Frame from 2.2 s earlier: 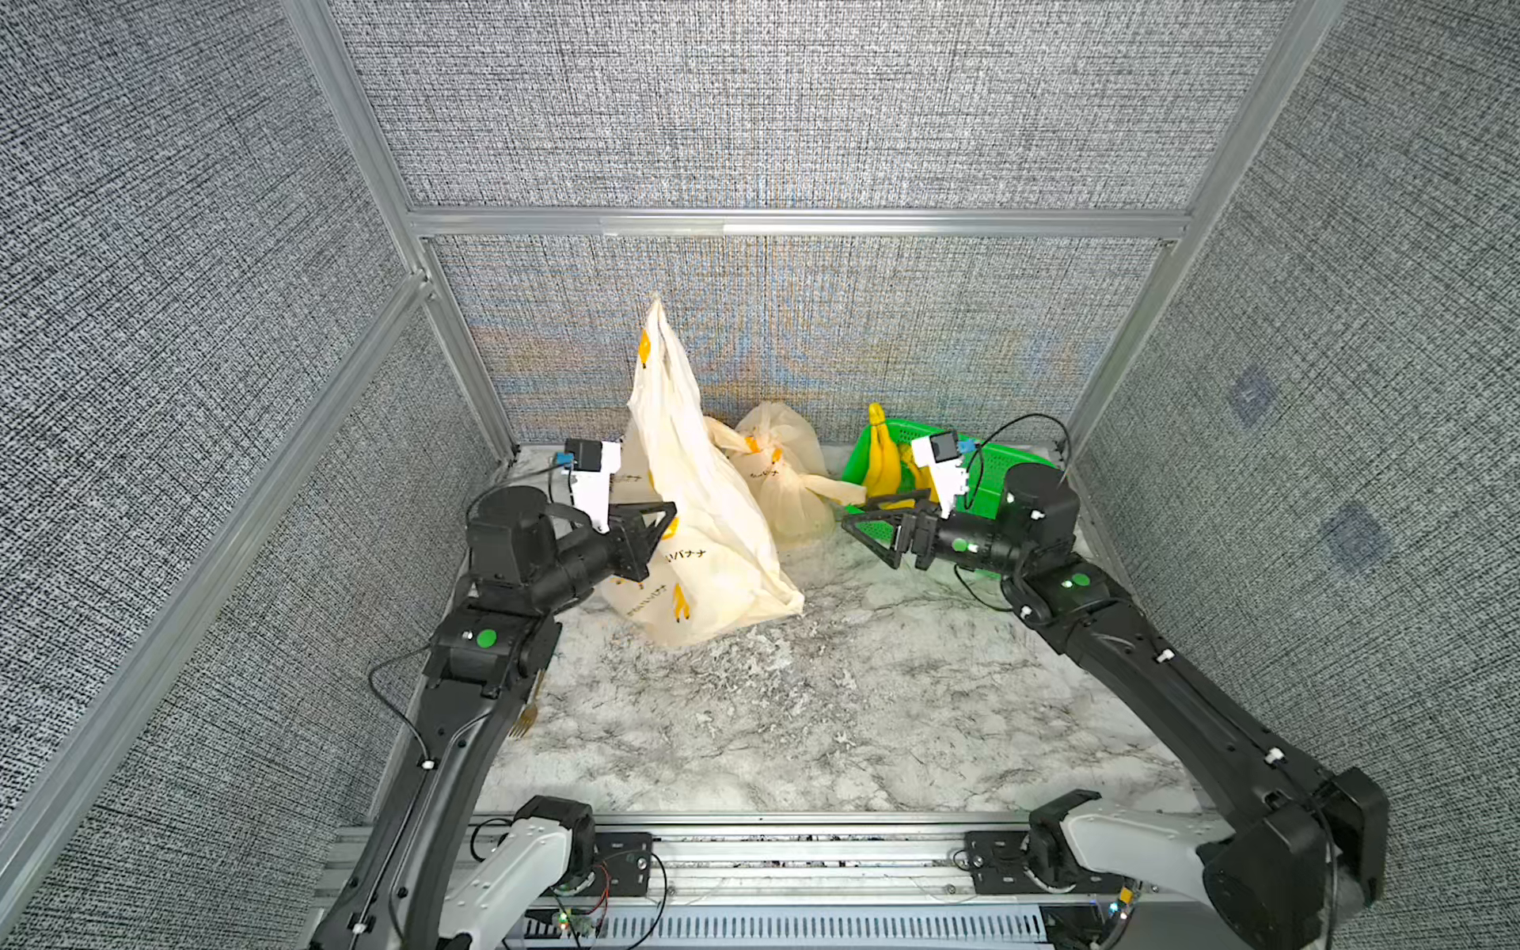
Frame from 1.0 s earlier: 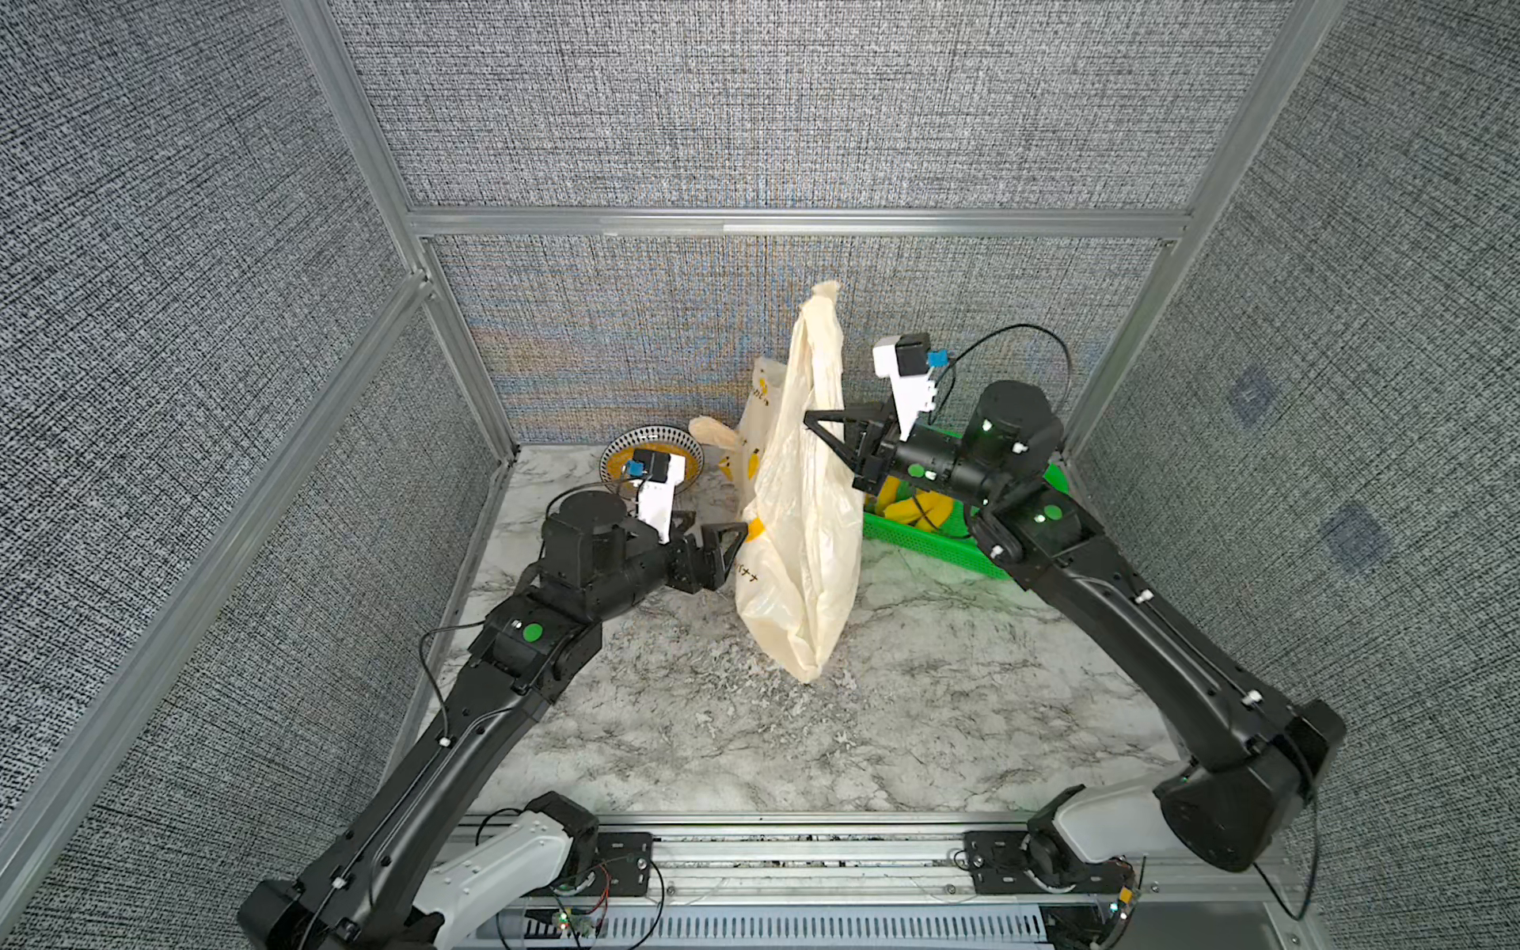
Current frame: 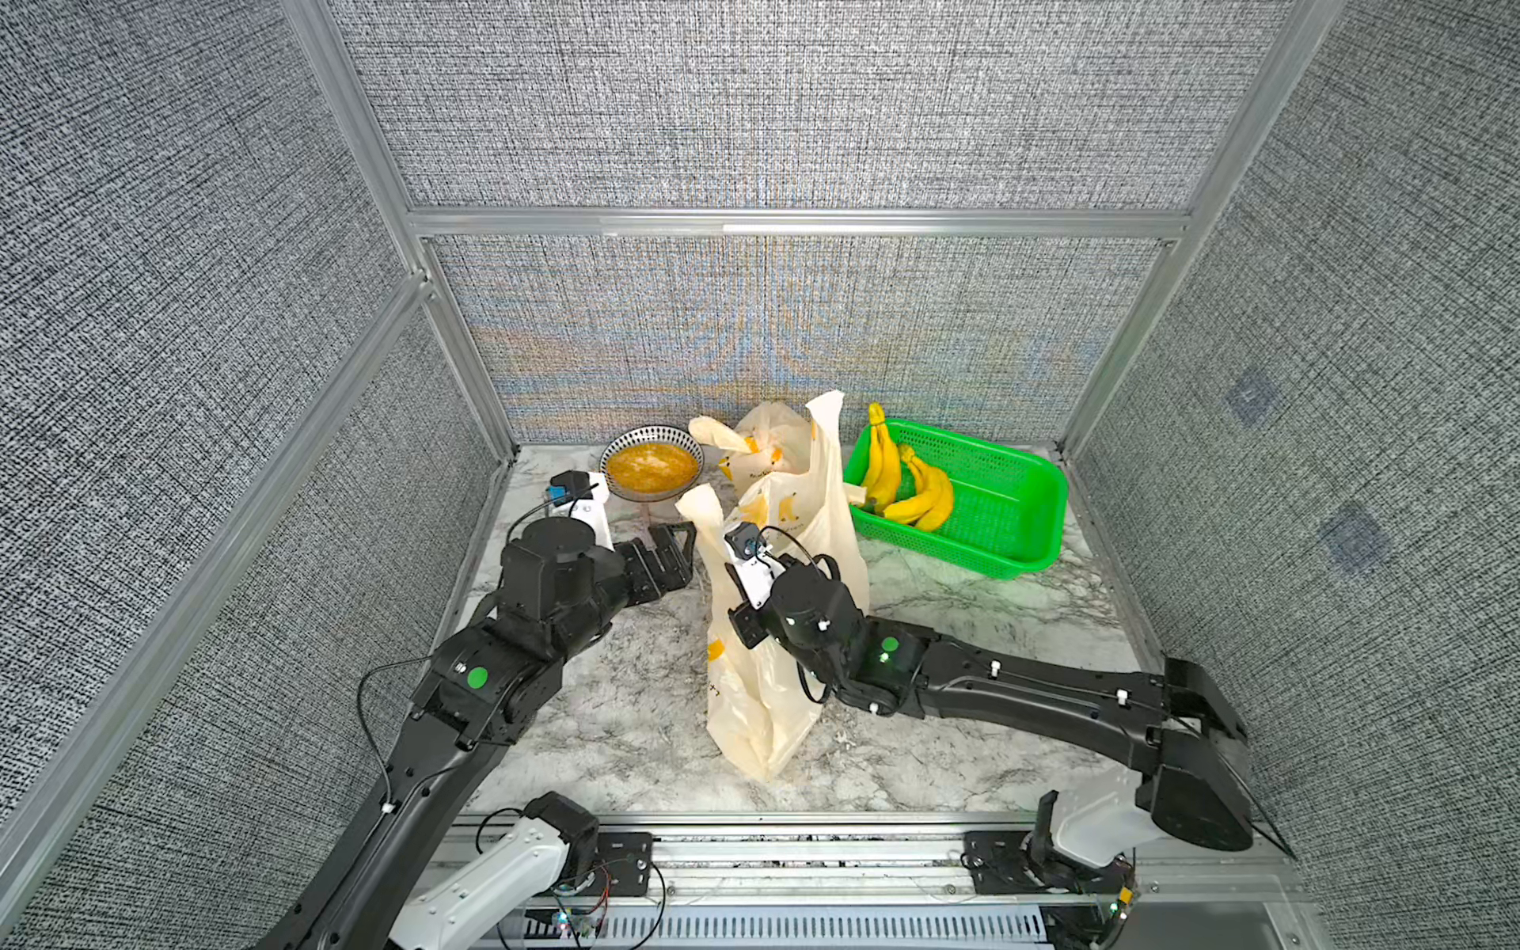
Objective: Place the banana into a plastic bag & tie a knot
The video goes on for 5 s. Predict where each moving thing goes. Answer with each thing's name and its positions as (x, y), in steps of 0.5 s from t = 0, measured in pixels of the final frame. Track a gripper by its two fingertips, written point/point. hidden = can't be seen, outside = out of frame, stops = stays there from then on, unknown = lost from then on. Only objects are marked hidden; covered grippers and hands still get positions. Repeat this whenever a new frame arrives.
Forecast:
robot's left gripper: (633, 546)/(694, 527) (682, 554)/(735, 532) (734, 521)/(734, 521) (770, 522)/(770, 523) (750, 485)/(751, 485) (759, 559)/(760, 559) (747, 536)/(748, 536) (760, 550)/(761, 550) (758, 550)/(759, 551) (761, 551)/(761, 551) (779, 534)/(780, 534)
robot's right gripper: (728, 565)/(728, 565) (724, 567)/(724, 567) (754, 550)/(791, 528) (840, 466)/(886, 463) (866, 424)/(867, 424) (858, 569)/(859, 569) (927, 448)/(965, 456) (893, 412)/(918, 420) (857, 449)/(877, 453) (866, 440)/(874, 441) (945, 347)/(962, 348)

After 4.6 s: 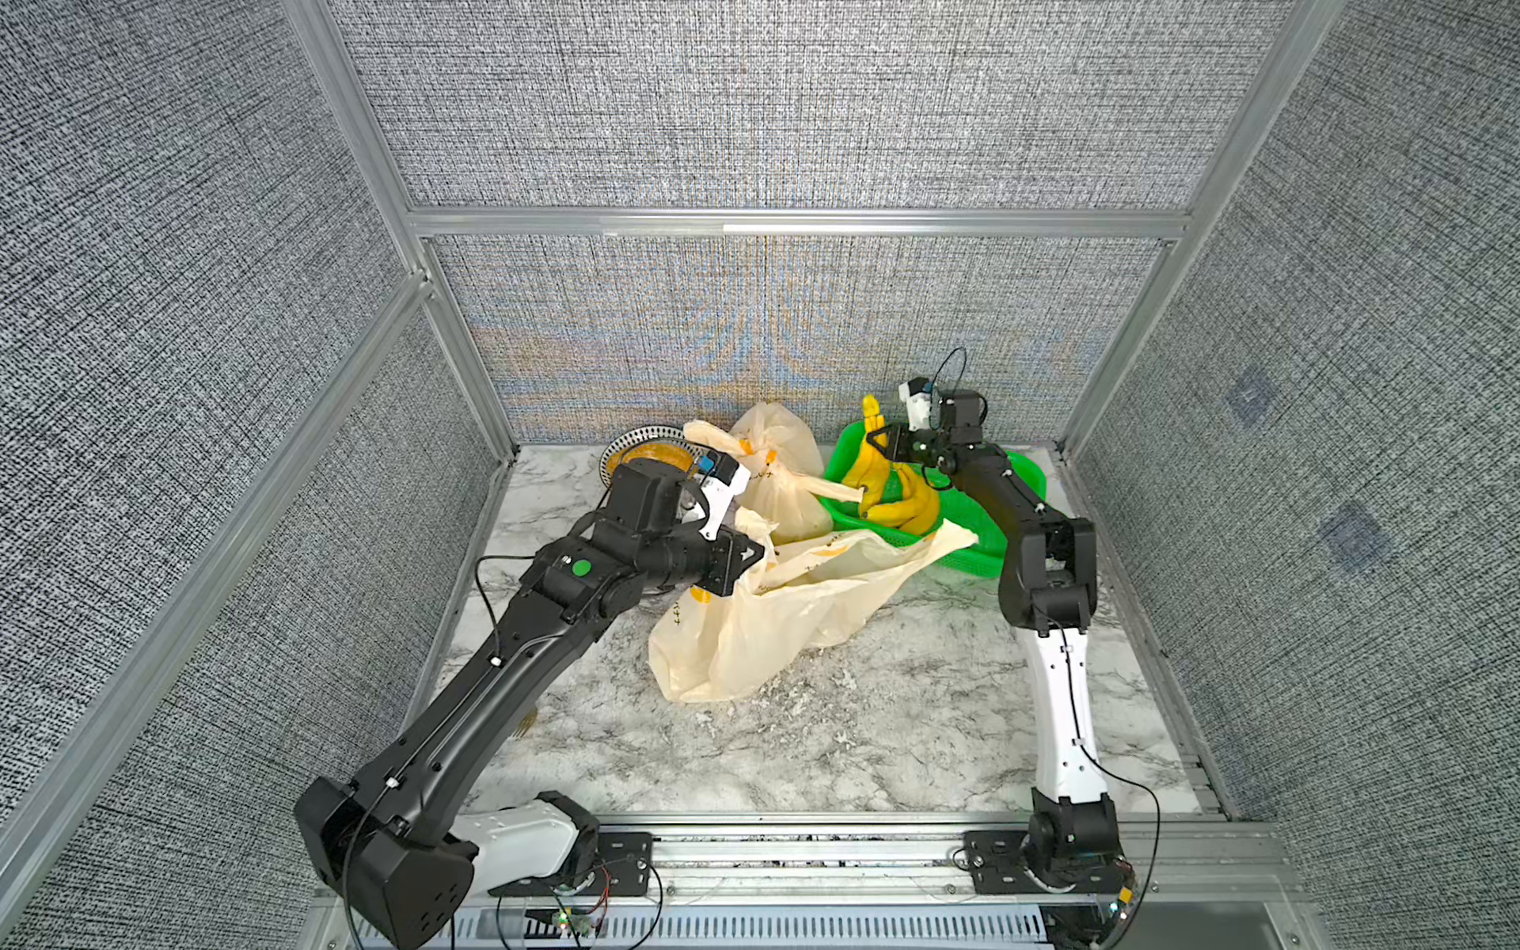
banana-print plastic bag: (777, 610) (790, 607) (803, 603) (785, 610) (763, 618) (750, 624) (745, 629) (733, 642) (740, 655) (773, 625) (743, 672)
yellow banana bunch: (869, 456) (907, 436) (945, 416) (885, 499) (871, 501) (872, 499) (869, 504) (860, 532) (873, 556) (922, 539) (902, 580)
robot's left gripper: (762, 551)/(762, 551) (783, 533)/(784, 534) (799, 524)/(799, 524) (798, 533)/(798, 533) (799, 535)/(799, 535) (801, 539)/(801, 539) (799, 544)/(800, 544) (796, 536)/(796, 537) (799, 536)/(799, 536) (862, 507)/(863, 507) (747, 570)/(802, 590)
robot's right gripper: (870, 433)/(879, 434) (960, 335)/(978, 336) (969, 367)/(988, 370) (907, 463)/(923, 470) (897, 486)/(913, 493) (898, 476)/(914, 484) (904, 466)/(918, 476) (885, 500)/(901, 508) (894, 530)/(910, 535) (980, 509)/(1000, 519) (949, 535)/(970, 540)

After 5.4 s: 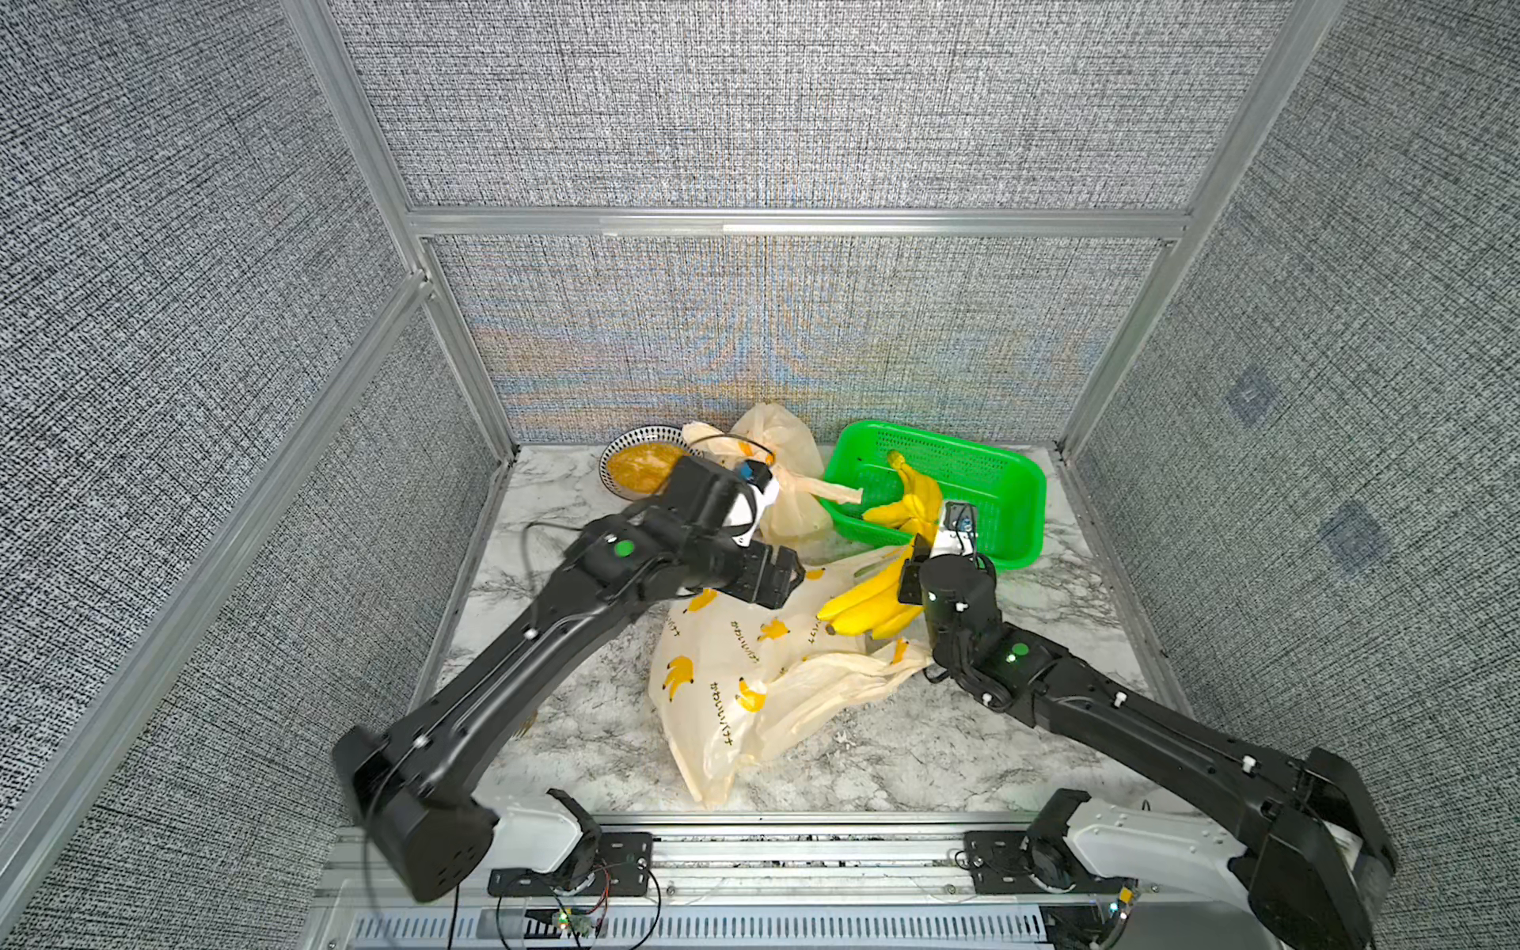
banana-print plastic bag: (760, 670) (769, 679) (779, 682) (786, 684) (786, 684) (798, 684) (842, 656) (846, 650) (857, 636) (892, 606) (911, 589)
yellow banana bunch: (881, 591) (945, 601) (988, 622) (1019, 640) (1009, 636) (1008, 598) (999, 600) (988, 603) (988, 592) (999, 566) (995, 551)
robot's left gripper: (746, 557)/(802, 577) (813, 578)/(865, 609) (811, 609)/(856, 655) (822, 630)/(864, 677) (836, 630)/(838, 632) (837, 602)/(838, 602) (880, 583)/(880, 583) (897, 582)/(897, 583) (907, 598)/(908, 598) (931, 591)/(931, 591) (928, 565)/(929, 566)
robot's right gripper: (919, 538)/(940, 540) (998, 556)/(1021, 564) (1057, 600)/(1078, 613) (1066, 608)/(1085, 622) (1052, 610)/(1072, 622) (1047, 553)/(1065, 562) (1041, 550)/(1055, 553) (1026, 564)/(1035, 574) (1003, 571)/(1012, 585) (990, 568)/(1003, 585) (999, 544)/(1019, 558)

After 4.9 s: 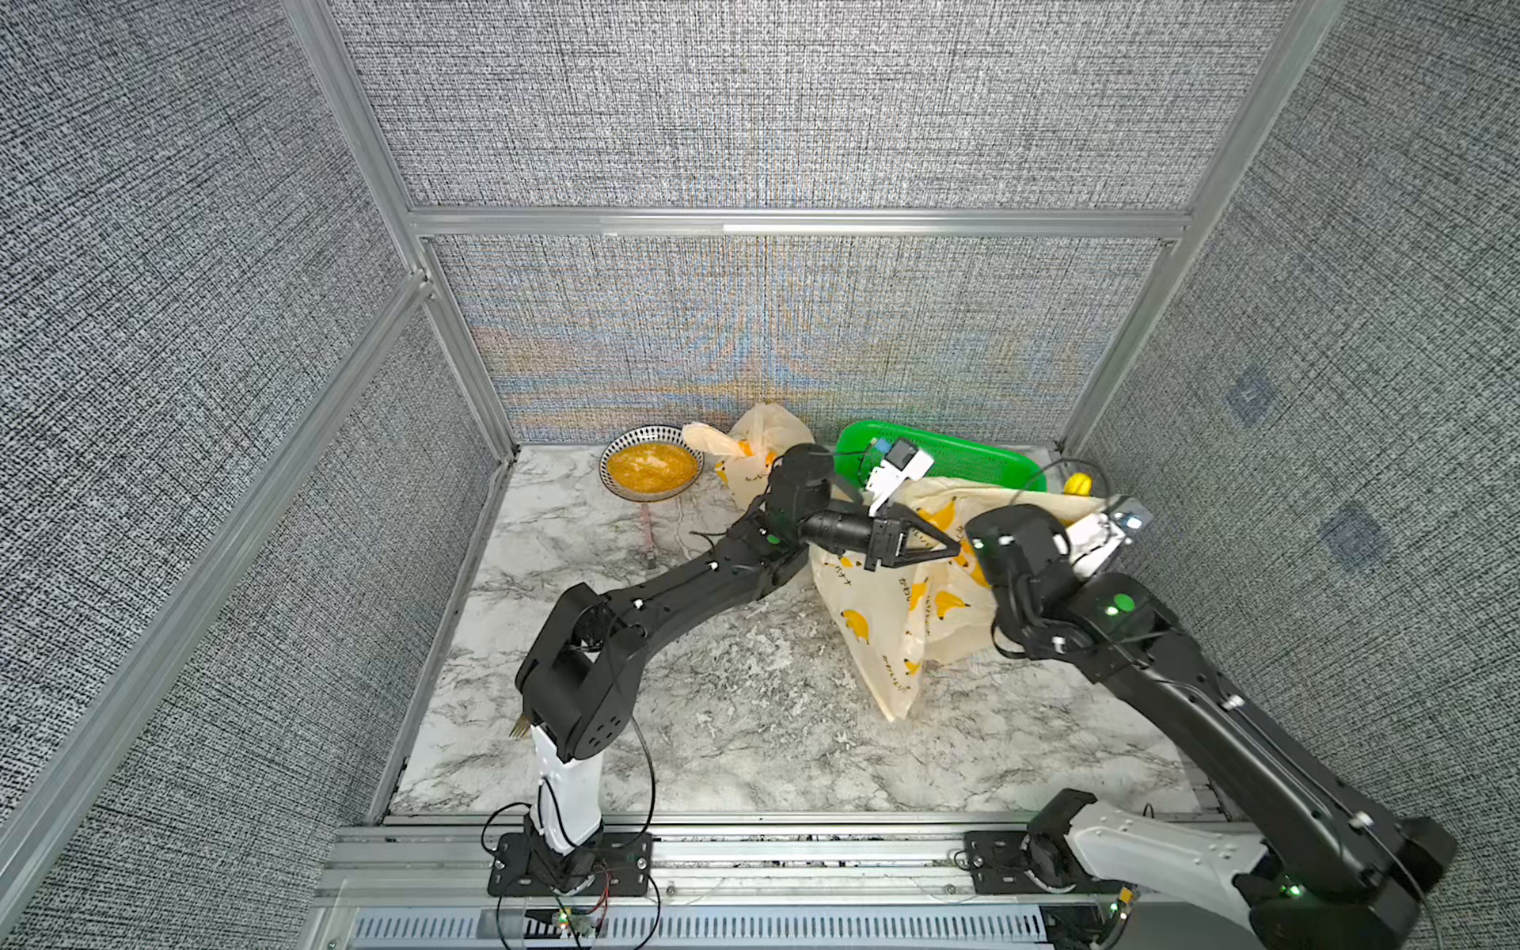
banana-print plastic bag: (919, 582) (878, 617) (837, 651) (802, 672) (793, 671) (790, 668) (792, 667) (799, 665) (808, 660) (817, 655) (855, 622)
yellow banana bunch: (1007, 546) (949, 569) (890, 592) (850, 603) (847, 601) (854, 606) (857, 611) (860, 612) (865, 610) (869, 608) (900, 551)
robot's left gripper: (960, 550)/(960, 550) (891, 584)/(891, 584) (860, 616)/(860, 617) (835, 626)/(835, 626) (821, 633)/(821, 633) (809, 579)/(837, 596) (805, 522)/(860, 554) (841, 528)/(881, 573) (843, 533)/(867, 559) (870, 533)/(870, 533) (863, 470)/(863, 470)
robot's right gripper: (1037, 527)/(1055, 545) (949, 549)/(970, 558) (861, 558)/(901, 553) (925, 538)/(965, 545) (853, 572)/(891, 582) (876, 559)/(877, 559) (920, 530)/(969, 544) (933, 545)/(975, 566) (903, 619)/(946, 635) (927, 606)/(927, 607) (970, 515)/(970, 515)

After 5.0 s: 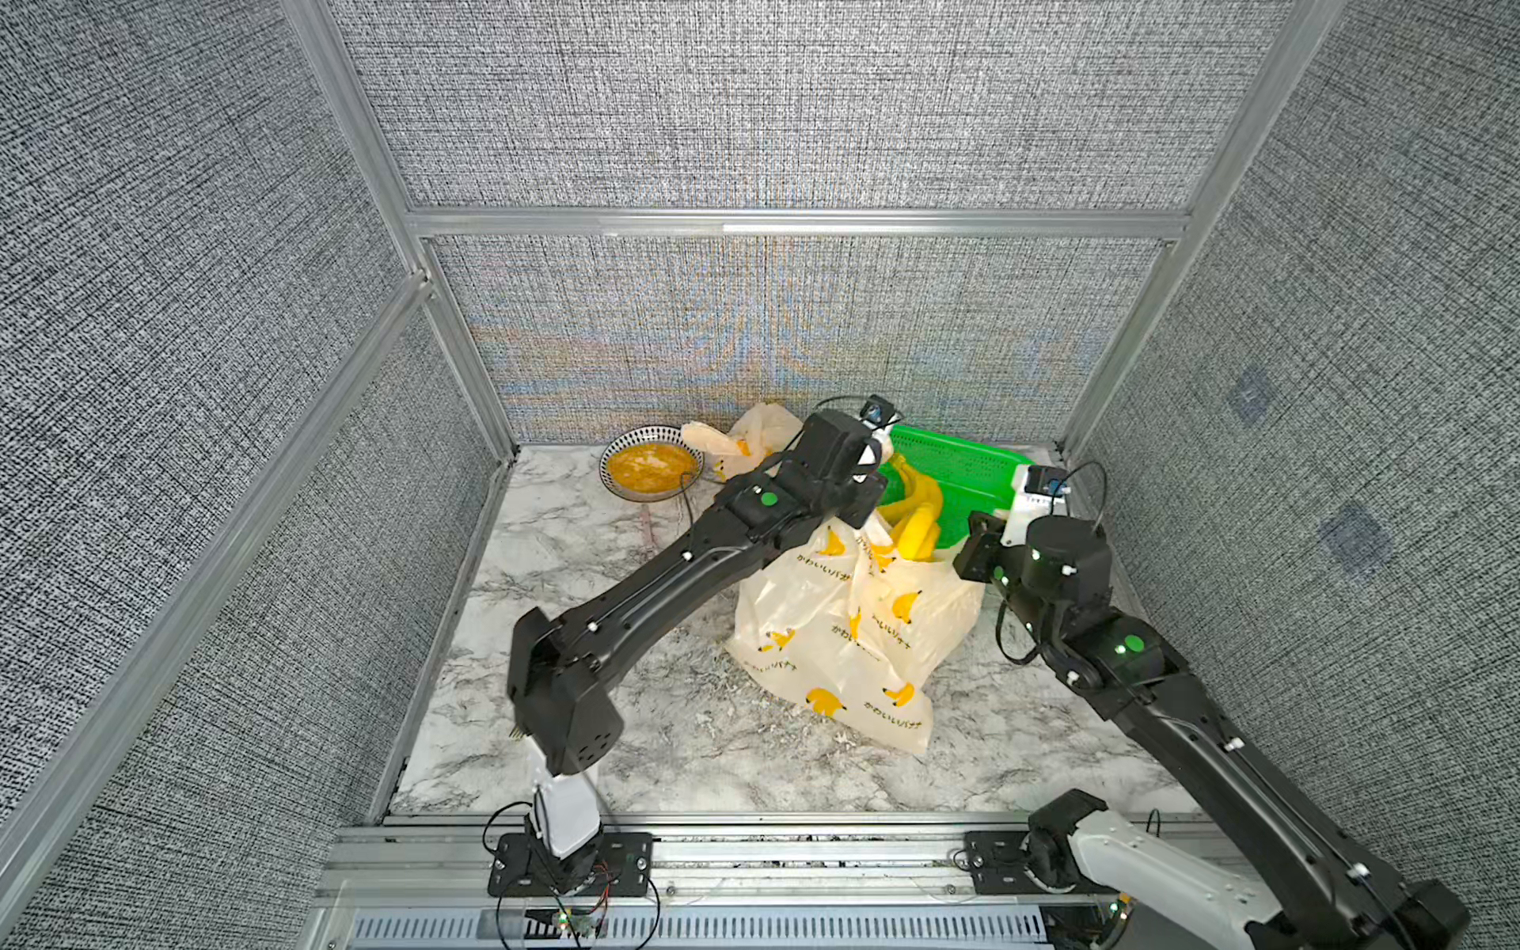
banana-print plastic bag: (855, 622) (829, 667) (826, 672) (825, 678) (822, 679) (831, 639) (829, 638) (826, 651) (824, 663) stops
yellow banana bunch: (900, 551) (784, 679) hidden hidden hidden hidden hidden hidden hidden hidden hidden
yellow banana bunch: (910, 499) (910, 499) (910, 499) (910, 499) (900, 499) (913, 478) (924, 467) (902, 481) (850, 534) (843, 579) (834, 589)
robot's left gripper: (863, 470)/(863, 470) (796, 533)/(796, 533) (786, 544)/(786, 544) (810, 556)/(810, 556) (814, 576)/(814, 576) (818, 491)/(819, 491) (810, 532)/(811, 532) (794, 528)/(795, 528) stops
robot's right gripper: (970, 515)/(970, 515) (923, 587)/(943, 587) (941, 505)/(990, 521) (923, 457)/(966, 471) (896, 473)/(933, 475) (931, 446)/(935, 446) (991, 383)/(997, 384) (931, 395)/(937, 395) (886, 449)/(893, 449) (909, 493)/(916, 494) (897, 503)/(904, 503)

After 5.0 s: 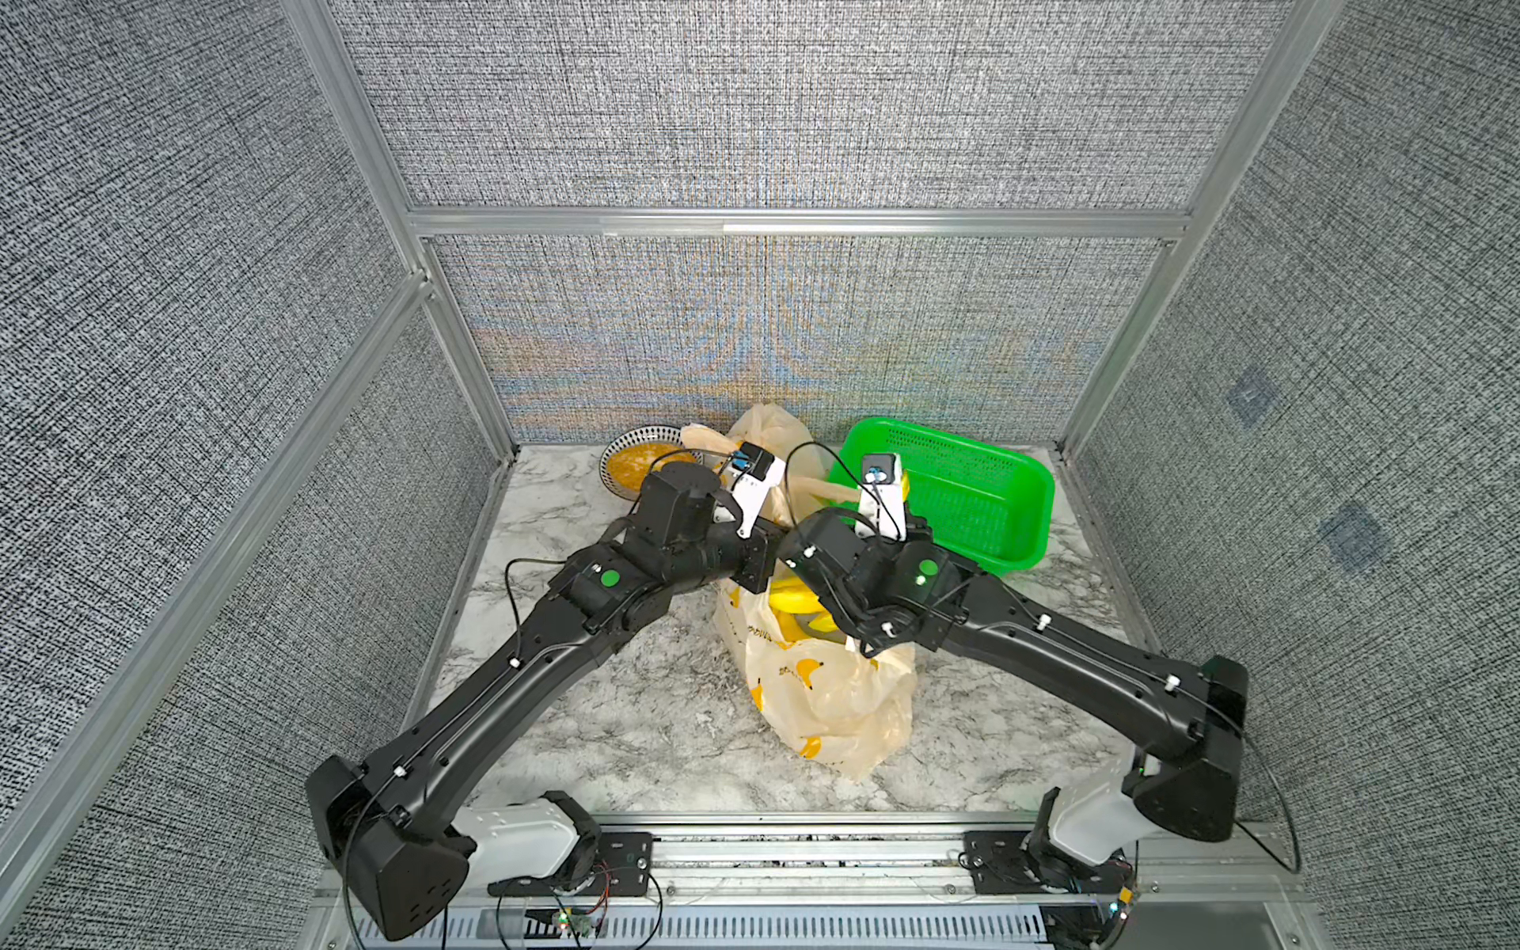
banana-print plastic bag: (819, 663) (815, 659) (812, 656) (812, 655) (812, 649) (814, 645) (819, 597) (807, 574) (795, 576) stops
yellow banana bunch: (834, 589) (842, 583) (826, 610) (811, 631) hidden hidden hidden (826, 587) hidden hidden hidden
robot's left gripper: (793, 535)/(794, 535) (780, 537)/(781, 537) (778, 534)/(779, 534) (774, 532)/(774, 532) (771, 521)/(772, 521) (769, 521)/(769, 521) (747, 479)/(747, 479) (704, 501)/(739, 509) (665, 530)/(726, 555) (690, 460)/(718, 488) (707, 470)/(727, 500)
robot's right gripper: (897, 503)/(904, 503) (868, 516)/(874, 516) (816, 522)/(860, 516) (886, 566)/(951, 557) (864, 624)/(910, 587) (841, 590)/(882, 567) (915, 439)/(917, 439) (893, 465)/(893, 465) (894, 466)/(894, 466) (880, 450)/(880, 450) (875, 434)/(875, 434)

